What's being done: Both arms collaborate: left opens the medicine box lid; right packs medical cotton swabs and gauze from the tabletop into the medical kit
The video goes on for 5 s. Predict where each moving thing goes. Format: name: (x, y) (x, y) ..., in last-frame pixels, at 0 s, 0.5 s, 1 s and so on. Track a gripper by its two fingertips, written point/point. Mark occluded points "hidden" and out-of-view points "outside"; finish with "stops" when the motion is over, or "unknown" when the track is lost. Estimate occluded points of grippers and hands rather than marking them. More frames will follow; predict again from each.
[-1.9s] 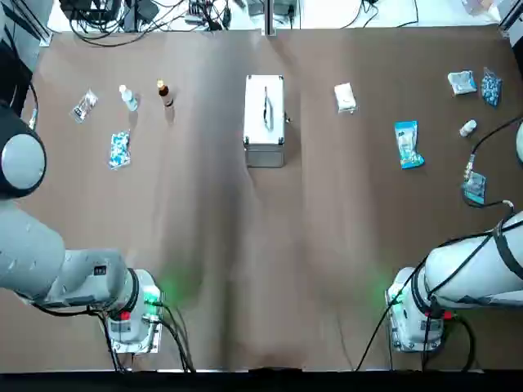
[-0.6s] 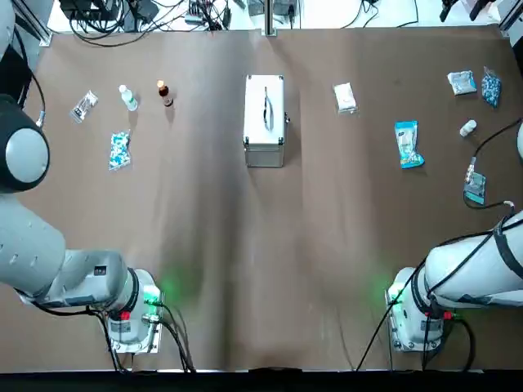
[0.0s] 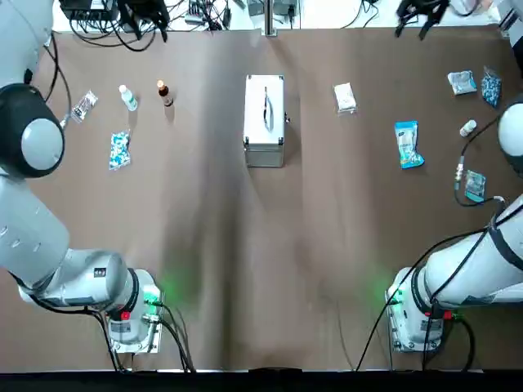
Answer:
silver medicine box lid: (264, 112) (264, 112) (264, 112) (264, 112) (264, 112) (264, 112) (264, 112) (264, 112) (263, 109) (258, 101) (253, 99)
left gripper: (139, 40)/(165, 41) (176, 53)/(201, 53) (215, 73)/(239, 71) (242, 95)/(266, 91) (249, 105)/(271, 101) (253, 108)/(271, 105) (261, 110)/(268, 109) (263, 110)/(267, 109) (262, 107)/(265, 106) (253, 98)/(256, 97) (244, 94)/(248, 94)
right gripper: (396, 37)/(421, 39) (350, 61)/(371, 59) (326, 72)/(342, 66) (315, 81)/(322, 72) (302, 96)/(300, 78) (295, 115)/(291, 95) (292, 126)/(287, 107) (291, 129)/(286, 110) (289, 128)/(286, 113) (288, 124)/(286, 117) (287, 123)/(286, 118)

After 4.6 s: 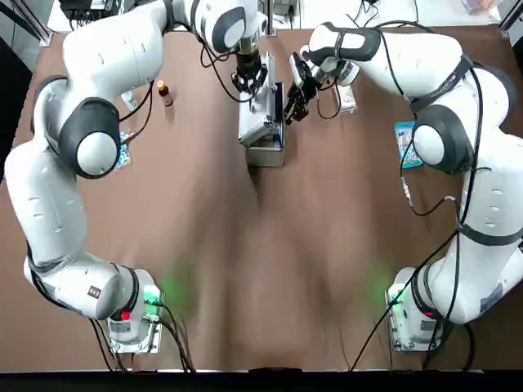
silver medicine box lid: (257, 100) (252, 99) (247, 98) (242, 97) (234, 97) stops
left gripper: (251, 96)/(254, 96) (242, 94)/(246, 93) (234, 92)/(238, 91) (222, 86)/(229, 85) (194, 66)/(215, 63) (164, 49)/(192, 47) (134, 37)/(163, 35) (106, 30)/(133, 29) (83, 24)/(108, 23) outside outside
right gripper: (288, 123)/(286, 118) (287, 123)/(286, 118) (287, 122)/(286, 118) (287, 122)/(286, 118) (287, 122)/(286, 118) (287, 121)/(286, 114) (293, 112)/(291, 101) (314, 83)/(311, 71) (334, 54)/(332, 40) (348, 30)/(349, 13) (368, 22)/(372, 15)

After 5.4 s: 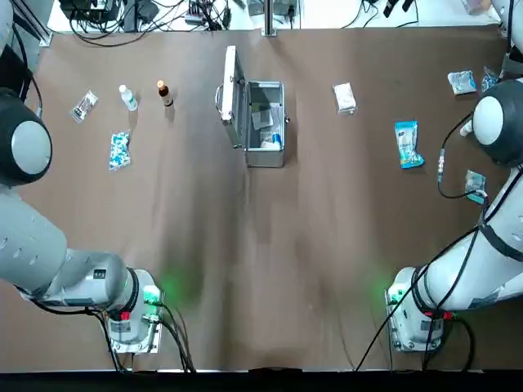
right gripper: (387, 16)/(404, 11) (396, 17)/(421, 18) (406, 26)/(433, 27) (411, 27)/(439, 28) (413, 43)/(442, 44) (412, 58)/(439, 59) (411, 73)/(438, 76) (411, 94)/(436, 98) (409, 115)/(431, 119) (406, 128)/(425, 132) (403, 140)/(420, 143)

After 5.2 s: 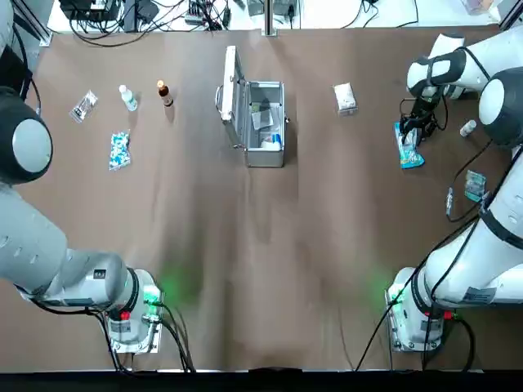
blue cotton swab packet: (408, 145) (408, 144) (396, 128) (378, 105) (359, 82) (336, 62) (309, 59) (285, 78) (269, 110) (266, 125) (266, 125)
right gripper: (402, 144)/(418, 146) (406, 145)/(414, 147) (395, 129)/(400, 131) (377, 105)/(382, 106) (359, 81)/(364, 82) (337, 61)/(341, 62) (310, 58)/(314, 59) (286, 77)/(290, 79) (266, 102)/(277, 105) (272, 94)/(289, 99) (293, 86)/(310, 90)

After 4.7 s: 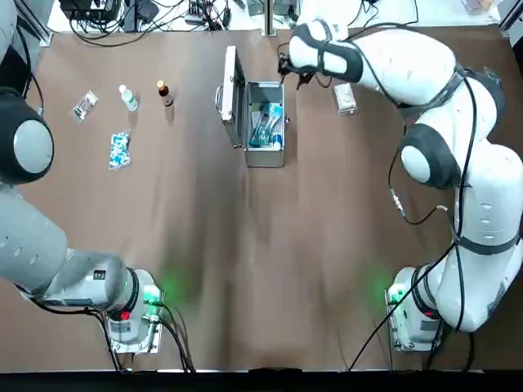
white gauze packet: (345, 98) (345, 98) (345, 98) (346, 98) (347, 99) (339, 97) (312, 92) (282, 94) (267, 110) (264, 115) (264, 115)
right gripper: (281, 83)/(297, 89) (303, 88)/(320, 90) (324, 92)/(343, 91) (338, 97)/(357, 94) (341, 98)/(354, 97) (335, 92)/(343, 92) (311, 84)/(317, 85) (282, 85)/(288, 87) (267, 90)/(285, 96) (276, 69)/(297, 79) (328, 41)/(351, 50)

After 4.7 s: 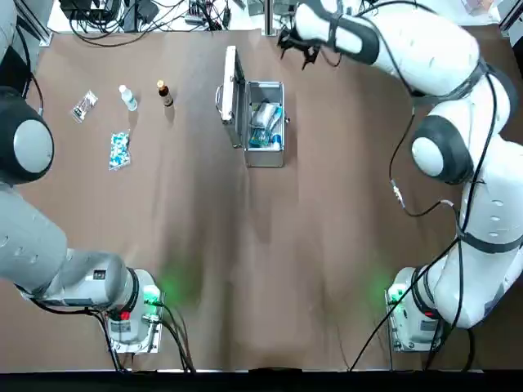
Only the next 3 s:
right gripper: (281, 59)/(302, 69) (352, 32)/(375, 40) (413, 9)/(439, 14) outside outside (435, 10)/(465, 11) (439, 5)/(471, 5)

